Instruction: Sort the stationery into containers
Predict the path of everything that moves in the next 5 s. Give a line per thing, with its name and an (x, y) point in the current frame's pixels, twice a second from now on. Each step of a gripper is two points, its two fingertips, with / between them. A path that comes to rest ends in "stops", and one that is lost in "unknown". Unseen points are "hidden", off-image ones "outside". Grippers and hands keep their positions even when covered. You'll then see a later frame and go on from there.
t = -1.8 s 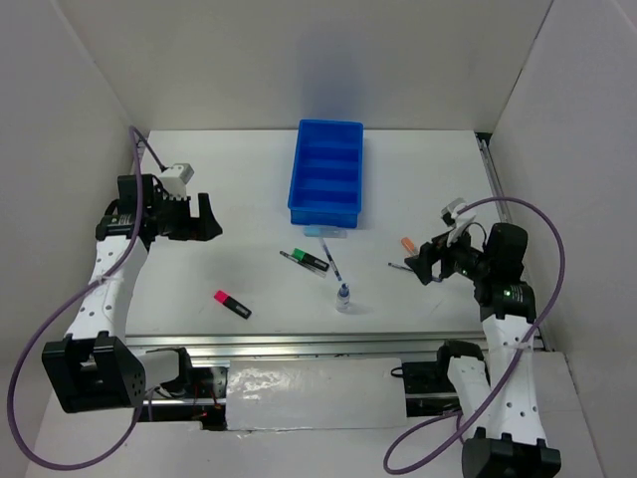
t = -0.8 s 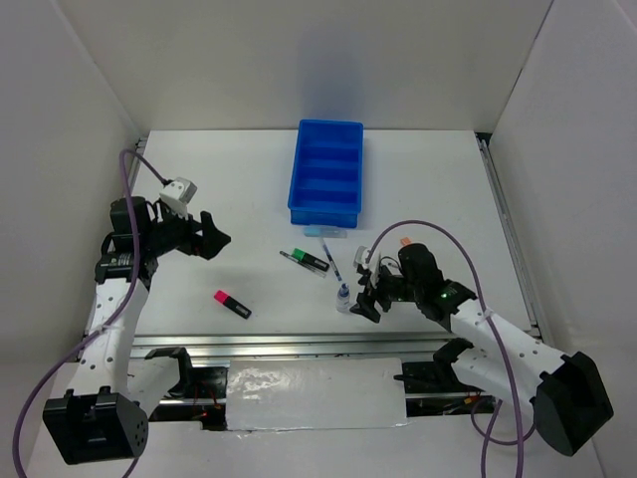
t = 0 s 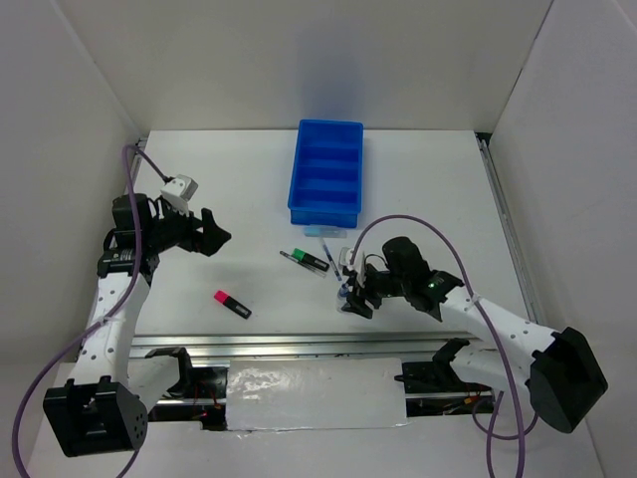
small clear bottle with blue cap: (343, 298) (341, 298) (349, 290) (348, 275) (324, 250) (307, 226) (307, 218) (310, 173) hidden hidden (335, 129)
robot's left gripper: (204, 222)/(230, 233) (204, 226)/(229, 238) (202, 227)/(228, 241) (203, 234)/(228, 247) (253, 234)/(266, 253) (295, 217)/(303, 241) (310, 218)/(315, 237) (311, 196)/(315, 206) (307, 139)/(312, 150) (326, 128)/(329, 139) (323, 120)/(326, 131)
robot's right gripper: (341, 308)/(345, 285) (337, 302)/(339, 290) (342, 287)/(342, 279) (349, 288)/(348, 282) (319, 224)/(320, 217) (306, 214)/(308, 208) (306, 212)/(308, 206) (329, 186)/(340, 171) (401, 172)/(418, 168) (413, 189)/(431, 187) (415, 189)/(432, 188)

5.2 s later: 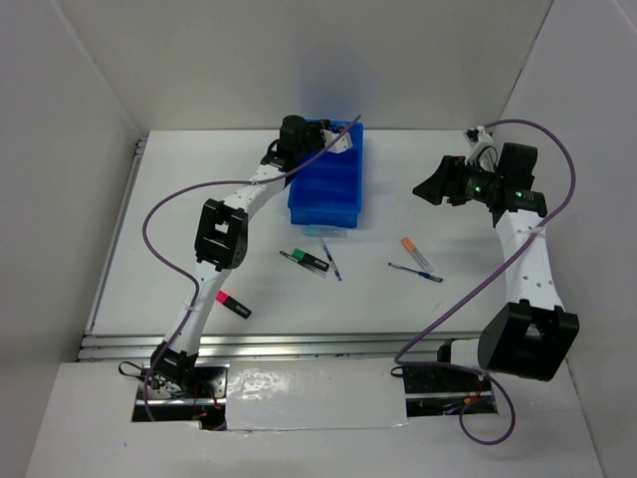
small clear bottle with blue cap: (335, 130) (334, 131) (331, 133) (328, 141) (327, 141) (327, 141) (327, 141) (327, 141) (327, 141) hidden hidden
orange-capped clear highlighter: (415, 253) (415, 253) (415, 253) (415, 253) (415, 253) (415, 253) (413, 248) (400, 199) hidden hidden hidden
robot's left gripper: (322, 121)/(326, 132) (321, 121)/(326, 135) (318, 115)/(325, 133) (303, 105)/(315, 121) (231, 119)/(259, 136) (219, 163)/(247, 177) (215, 162)/(243, 176) (206, 168)/(235, 181) (180, 172)/(212, 185) (170, 179)/(203, 191) (163, 181)/(196, 192)
robot's right gripper: (415, 189)/(432, 188) (415, 189)/(432, 188) (414, 190)/(432, 188) (409, 194)/(424, 191) (400, 246)/(411, 243) (407, 255)/(421, 250) (409, 256)/(415, 253) (387, 178)/(392, 173) (349, 167)/(353, 162) (337, 147)/(341, 141) (328, 156)/(331, 148)

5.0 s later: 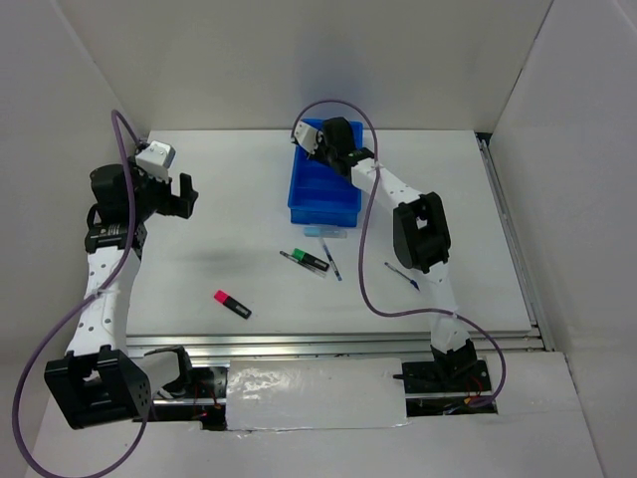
light blue clear highlighter: (325, 232) (325, 232) (325, 232) (325, 232) (326, 232) (328, 232) (330, 232) (331, 232) (332, 234) (335, 240) (338, 245)
blue pen with clear cap: (330, 259) (330, 259) (330, 259) (330, 259) (330, 259) (330, 259) (331, 260) (331, 260) (332, 262) (338, 271) (344, 281)
robot's left gripper: (163, 181)/(196, 192) (189, 190)/(210, 203) (273, 242)/(279, 252) (293, 230)/(305, 237) (304, 222)/(317, 222) (303, 228)/(314, 228) (307, 244)/(315, 245) (299, 237)/(315, 241) (309, 219)/(320, 221) (317, 233)/(327, 235) (314, 235)/(332, 241)
robot's right gripper: (328, 157)/(332, 149) (325, 163)/(333, 151) (369, 165)/(380, 159) (399, 195)/(410, 192) (412, 201)/(424, 199) (417, 204)/(429, 202) (415, 205)/(426, 202) (412, 207)/(423, 204) (411, 212)/(422, 209) stops

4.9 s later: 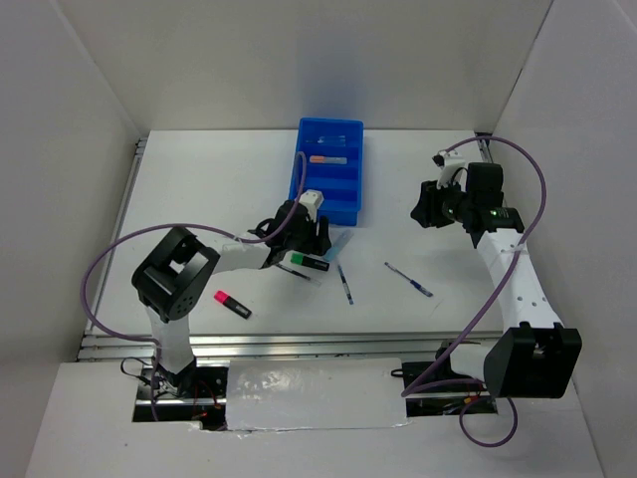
light blue clear highlighter: (338, 245) (338, 245) (338, 245) (336, 244) (331, 208) (322, 165) (325, 141) (331, 146) (332, 160) stops
robot's left gripper: (311, 238)/(330, 243) (331, 227)/(346, 235) (324, 243)/(339, 252) (333, 240)/(339, 245) (331, 229)/(335, 237) (312, 143)/(314, 152) (320, 134)/(322, 143) (327, 144)/(329, 152) (328, 147)/(330, 158) (315, 129)/(322, 144) (186, 114)/(215, 126)
robot's right gripper: (412, 214)/(423, 211) (412, 214)/(423, 211) (413, 215)/(424, 212) (413, 215)/(424, 212) (410, 216)/(421, 213) (408, 215)/(418, 212) (408, 212)/(419, 209) (413, 210)/(424, 208) (414, 211)/(424, 209) (387, 216)/(397, 211) (320, 258)/(327, 250)

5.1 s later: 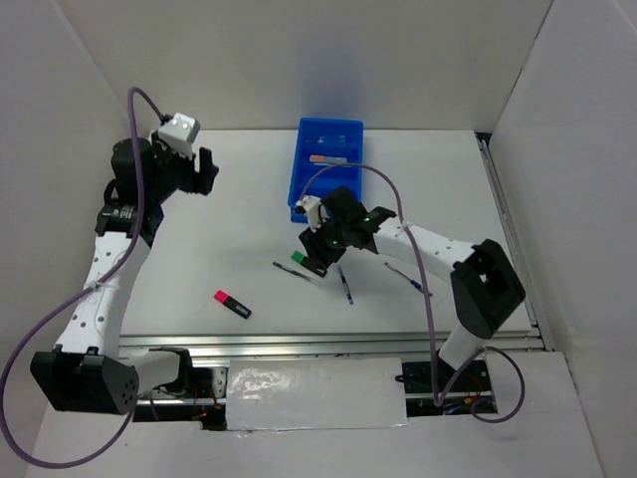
green-capped black highlighter: (310, 264) (310, 264) (310, 264) (308, 210) (328, 174) hidden (328, 183) stops
robot's left gripper: (189, 156)/(217, 166) (167, 195)/(201, 204) (162, 204)/(197, 212) (171, 210)/(204, 217) (182, 204)/(213, 209) (188, 208)/(218, 218) (200, 232)/(221, 255) (221, 273)/(216, 298) (236, 289)/(225, 307) (236, 298)/(230, 308) (294, 167)/(294, 179)
robot's right gripper: (311, 265)/(319, 256) (298, 257)/(307, 248) (305, 265)/(311, 258) (298, 223)/(302, 216) (333, 172)/(337, 164) (329, 169)/(331, 161) (323, 185)/(326, 168) (327, 160)/(337, 141) (378, 187)/(393, 171) (395, 187)/(412, 172) (405, 185)/(423, 172)

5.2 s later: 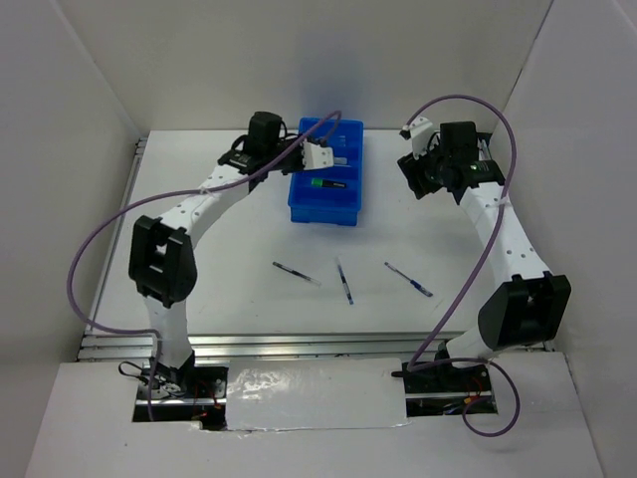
blue ballpoint pen: (409, 280) (409, 280) (409, 280) (409, 280) (409, 280) (408, 280) (402, 275) (372, 227) (342, 184) stops
robot's left gripper: (309, 149)/(311, 160) (319, 162)/(322, 172) (320, 156)/(325, 175) (248, 98)/(268, 113) (235, 164)/(253, 176) (240, 173)/(258, 183) (253, 181)/(270, 191) (290, 191)/(299, 203) (323, 175)/(328, 185) (342, 184)/(345, 192) (341, 171)/(342, 173)
robot's right gripper: (410, 186)/(427, 173) (410, 187)/(427, 175) (409, 208)/(424, 198) (392, 270)/(400, 263) (396, 275)/(404, 270) (397, 275)/(400, 272) (399, 273)/(400, 272) (368, 190)/(368, 190) (340, 171)/(340, 171) (337, 172)/(337, 172) (356, 167)/(366, 162)

